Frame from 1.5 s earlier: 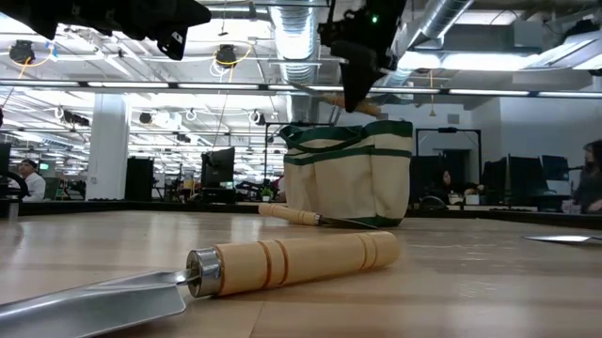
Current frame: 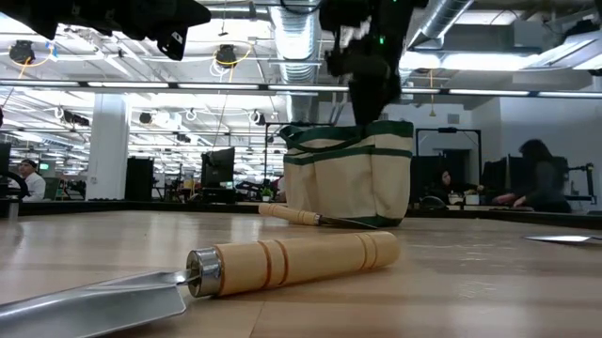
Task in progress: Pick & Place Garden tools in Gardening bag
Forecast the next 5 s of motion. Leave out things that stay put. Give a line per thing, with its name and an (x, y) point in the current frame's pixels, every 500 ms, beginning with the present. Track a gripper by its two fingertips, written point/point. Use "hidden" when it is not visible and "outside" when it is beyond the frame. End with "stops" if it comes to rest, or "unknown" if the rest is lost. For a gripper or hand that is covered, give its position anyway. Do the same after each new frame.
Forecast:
wooden-handled garden trowel: (576, 239) (576, 239) (576, 239) (576, 239) (576, 239) (576, 239) (576, 239) (576, 239) (575, 238) (571, 230) (549, 154)
robot's left gripper: (210, 16)/(210, 16) (207, 12)/(207, 12) (202, 28)/(202, 28) stops
robot's right gripper: (359, 131)/(363, 132) (360, 74)/(360, 74) (408, 92)/(408, 92) (551, 151)/(551, 151) outside outside outside outside outside outside outside

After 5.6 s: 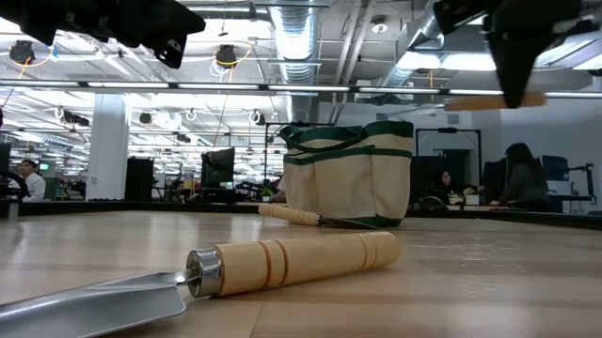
wooden-handled garden trowel: (465, 106) (415, 101) (398, 101) (380, 104) (365, 108) (355, 100) (356, 109) (372, 100) (383, 84) (352, 51) (343, 60)
robot's left gripper: (203, 24)/(203, 24) (203, 25)/(203, 25) (206, 27)/(206, 27) (207, 26)/(207, 26) (207, 27)/(207, 27) (207, 28)/(206, 28) (206, 28)/(206, 28) (206, 29)/(206, 29) (211, 26)/(211, 26) (235, 28)/(233, 7) (289, 21)/outside
robot's right gripper: (507, 107)/(507, 106) (450, 103)/(448, 101) (431, 101)/(427, 98) (423, 124)/(418, 121) (389, 97)/(385, 94) (388, 97)/(383, 94) (389, 112)/(384, 109) (404, 106)/(400, 105) (410, 92)/(408, 91) (384, 71)/(382, 68) (377, 80)/(375, 77)

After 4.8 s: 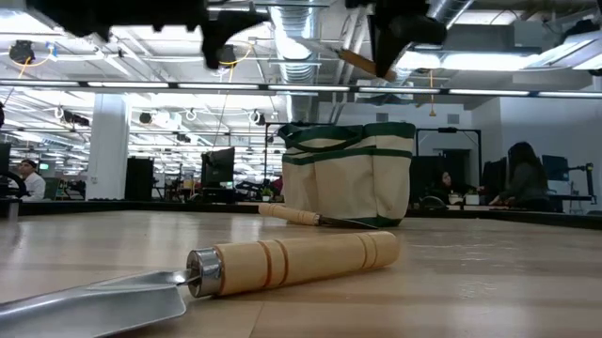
wooden-handled garden trowel: (343, 54) (343, 66) (345, 76) (346, 76) (345, 75) (343, 74) (341, 73) (341, 74) (335, 50) (281, 49) (250, 23)
robot's left gripper: (271, 13)/outside (297, 53)/(300, 31) (298, 62)/(301, 41) (297, 69)/(299, 47) (295, 76)/(298, 55) (296, 72)/(298, 58) (297, 65)/(297, 63) (297, 65)/(297, 65) (290, 35)/(290, 35) (240, 38)/(240, 38) (202, 20)/(202, 20)
robot's right gripper: (377, 73)/(376, 70) (378, 80)/(376, 77) (384, 84)/(382, 81) (385, 83)/(383, 80) (384, 82)/(381, 79) (382, 82)/(379, 79) (382, 82)/(379, 79) (382, 81)/(380, 79) (403, 67)/(402, 65) (400, 29)/(400, 29) outside

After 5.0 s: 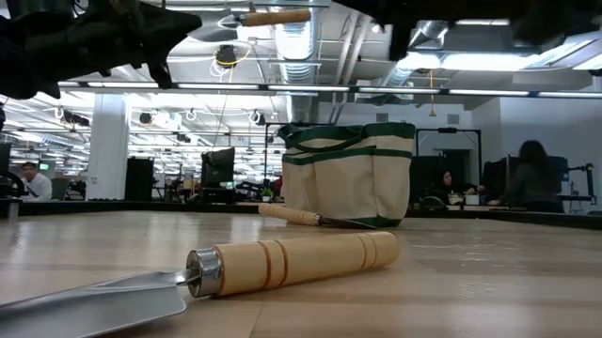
wooden-handled garden trowel: (248, 22) (243, 5) (224, 4) (218, 3) (216, 2) (216, 2) (216, 2) (221, 3) (275, 31) (342, 73) (351, 112)
robot's left gripper: (202, 20)/(202, 20) (199, 2)/(199, 2) outside outside outside outside outside outside outside stops
robot's right gripper: outside (275, 21)/(275, 22) outside outside outside outside outside outside outside (350, 28)/(351, 33) (341, 74)/(343, 77)

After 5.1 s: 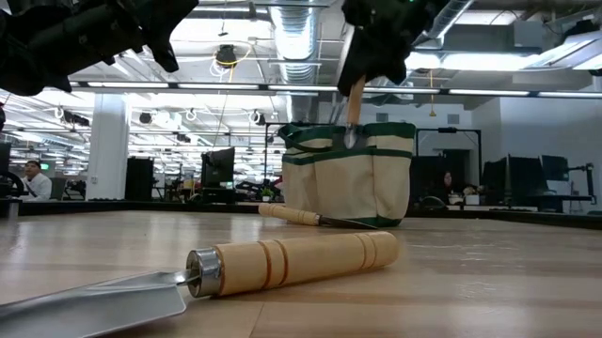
wooden-handled garden trowel: (353, 120) (347, 151) stops
robot's left gripper: outside outside outside outside (221, 46)/(220, 44) (190, 37)/(190, 37) outside outside outside outside outside
robot's right gripper: (339, 87)/(341, 89) (330, 121)/(332, 123) (328, 74)/(337, 89) outside outside outside outside outside outside (338, 130)/(334, 134) (395, 203)/(362, 205)

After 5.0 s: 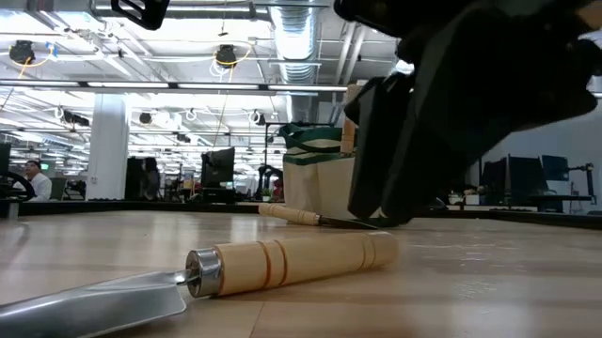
narrow wooden-handled trowel: (196, 278) (197, 277) (198, 277) (201, 274) (181, 270) (122, 275) (109, 276) (109, 276) (150, 267) (218, 253) (286, 239)
robot's left gripper: outside outside outside outside outside outside outside (104, 70)/(104, 69) (43, 242)/(43, 241) (219, 241)/(219, 241) (294, 233)/(294, 233)
robot's right gripper: (395, 203)/(362, 205) (372, 222)/(350, 223) (391, 229)/(366, 231) (410, 236)/(385, 239) (398, 240)/(391, 241) (372, 236)/(371, 237) (310, 116)/(310, 116) outside outside outside outside

